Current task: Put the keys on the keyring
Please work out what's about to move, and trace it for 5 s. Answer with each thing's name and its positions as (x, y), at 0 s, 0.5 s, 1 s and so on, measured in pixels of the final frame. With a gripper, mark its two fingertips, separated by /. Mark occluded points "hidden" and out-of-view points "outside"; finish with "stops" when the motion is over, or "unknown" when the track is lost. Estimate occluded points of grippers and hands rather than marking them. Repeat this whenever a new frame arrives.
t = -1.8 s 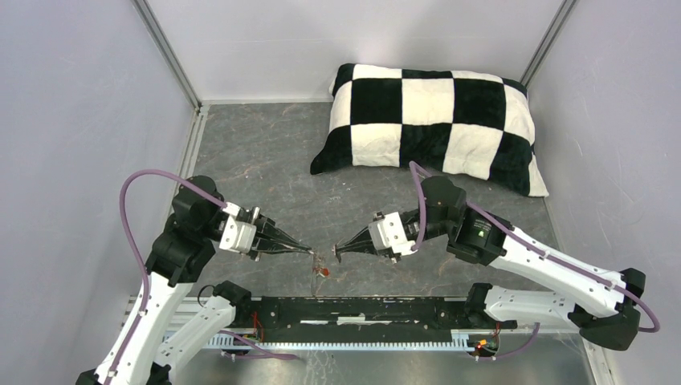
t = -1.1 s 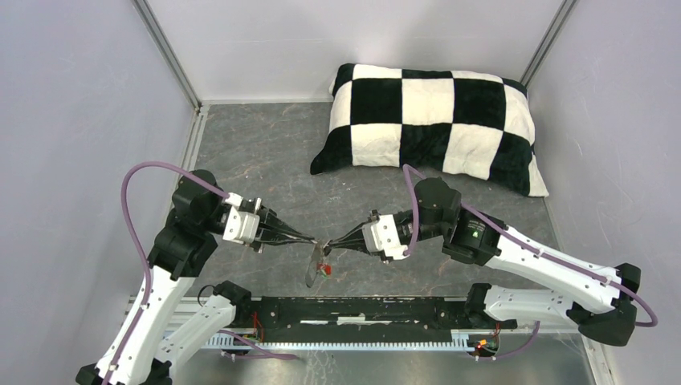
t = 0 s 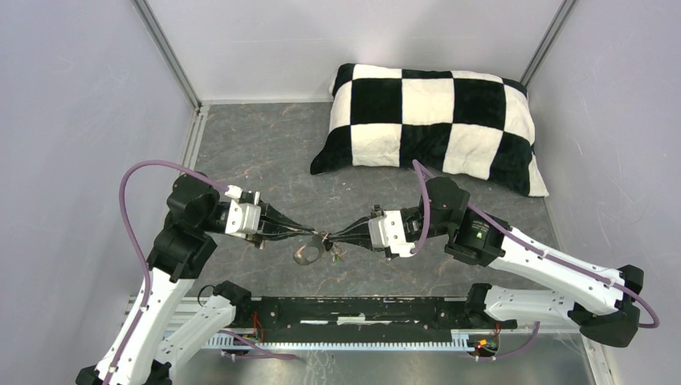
key with black tag: (329, 245) (327, 240) (326, 239) (325, 237) (323, 238) (321, 238) (327, 240) (348, 244) (360, 257) (365, 266) (367, 268)
robot's right gripper: (329, 238)/(329, 238) (328, 236)/(328, 236) (326, 235)/(326, 235) (325, 232)/(325, 232) (324, 231)/(324, 231) (321, 231)/(321, 231) (326, 234)/(326, 234) (346, 231)/(346, 231) (364, 262)/(364, 262) (364, 262)/(366, 257) (361, 262)/(364, 251)

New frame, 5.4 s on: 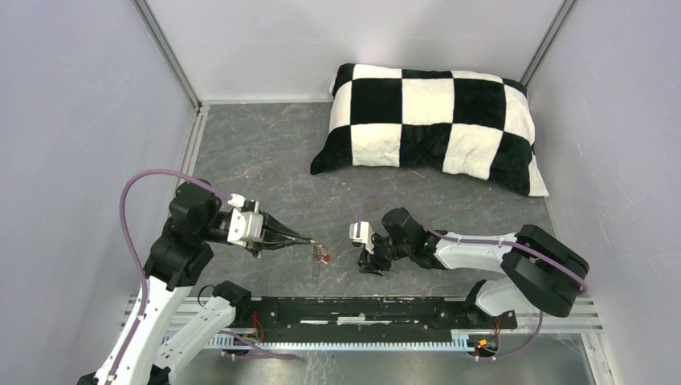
metal keyring plate with red tag: (318, 258) (316, 264) (314, 265) (313, 264) (312, 263) (312, 261) (315, 257) (319, 251) (321, 247) (324, 242) (325, 241)
key with black tag: (368, 269) (367, 267) (367, 267) (357, 259) (351, 253) (354, 250) (342, 236) (339, 230) stops
robot's left gripper: (311, 240)/(311, 240) (311, 240)/(311, 240) (311, 241)/(311, 241) (310, 241)/(310, 241) (310, 241)/(310, 241) (310, 240)/(310, 240) (314, 236)/(314, 236) (317, 229)/(317, 229) (319, 224)/(319, 224) (322, 219)/(322, 219) (322, 219)/(322, 219)
robot's right gripper: (360, 270)/(360, 259) (358, 265)/(359, 257) (358, 263)/(359, 260) (357, 260)/(357, 260) (352, 247)/(352, 247) (358, 247)/(358, 247) (342, 229)/(342, 229) (340, 226)/(340, 226) stops

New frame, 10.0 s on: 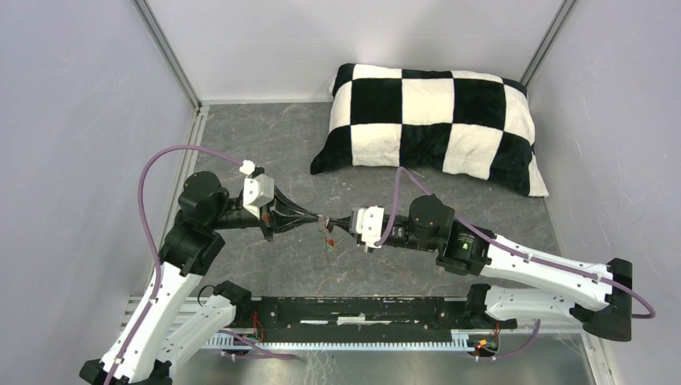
metal keyring plate with red tag: (327, 236) (321, 232) (321, 229) (321, 226) (321, 224) (321, 223) (318, 228) (319, 231) (319, 234) (319, 240) (319, 247)
key with black tag: (330, 227) (330, 221) (335, 212) (335, 209) (327, 213) (321, 213) (319, 215) (320, 218) (321, 222) (323, 231) (325, 242)
robot's left gripper: (318, 217)/(318, 217) (318, 213)/(318, 213) (316, 204)/(316, 204) (314, 204)/(314, 204) (313, 204)/(313, 204) (312, 205)/(312, 205) (312, 205)/(312, 205) (312, 208)/(312, 208) (314, 215)/(314, 215) (314, 227)/(314, 227) (314, 232)/(314, 232)
robot's right gripper: (330, 220)/(330, 220) (331, 214)/(331, 214) (335, 205)/(335, 205) (339, 202)/(339, 202) (329, 205)/(329, 205) (323, 206)/(323, 206) (319, 208)/(319, 208) (320, 209)/(320, 209) (319, 212)/(319, 212) (319, 222)/(319, 222) (321, 237)/(321, 237)

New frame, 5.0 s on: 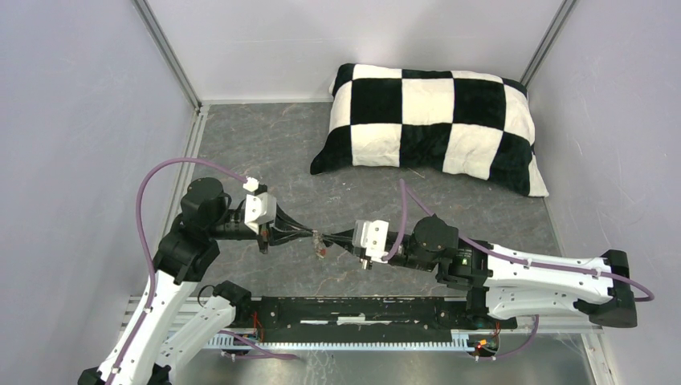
metal keyring plate with red tag: (319, 247) (314, 247) (308, 237) (296, 197) (286, 189) (288, 194) (289, 200) (289, 201) (289, 202) stops
key with black tag: (326, 241) (312, 260) (301, 274) stops
robot's left gripper: (314, 232)/(314, 232) (313, 238)/(313, 238) (305, 219)/(305, 219) (289, 177)/(289, 177) (275, 173)/(275, 173) (276, 178)/(276, 178) (277, 181)/(277, 181) (277, 184)/(277, 184) stops
robot's right gripper: (321, 236)/(321, 236) (326, 241)/(326, 241) (347, 269)/(360, 237) (329, 284)/(337, 256) (294, 272)/(297, 253) (297, 273)/(299, 260) (299, 275)/(300, 267) (298, 271)/(298, 270) (299, 270)/(299, 269) stops

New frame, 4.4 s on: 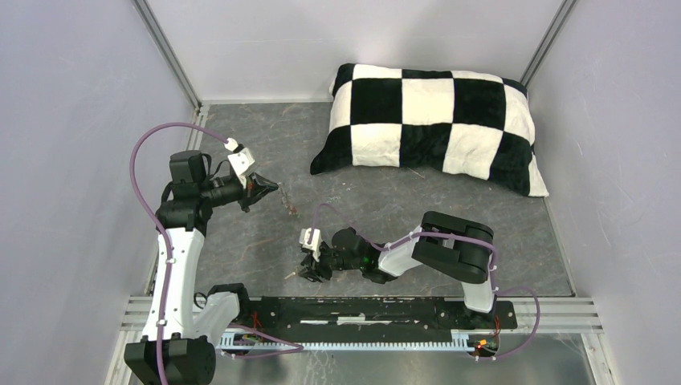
metal keyring plate with red tag: (288, 203) (288, 207) (287, 211) (288, 211) (288, 210) (288, 210) (288, 210) (290, 210) (295, 227) (301, 251) (305, 262)
key with black tag: (302, 272) (303, 272) (303, 271) (303, 271) (303, 270) (302, 269) (303, 269) (302, 267) (314, 258) (332, 247) (340, 236)
robot's left gripper: (278, 186)/(278, 186) (278, 187)/(278, 187) (278, 189)/(278, 189) (278, 189)/(278, 189) (278, 189)/(278, 189) (278, 190)/(278, 190) (279, 190)/(279, 190) (280, 193)/(280, 193) (281, 197)/(281, 197) (288, 223)/(288, 223) (298, 244)/(298, 244)
robot's right gripper: (299, 274)/(301, 265) (300, 272)/(302, 265) (308, 272)/(310, 259) (303, 274)/(303, 262) (302, 274)/(302, 263) (300, 270)/(300, 265) (300, 269)/(300, 266) (302, 264)/(302, 264) (306, 262)/(306, 262) (340, 255)/(340, 255) (331, 234)/(331, 234)

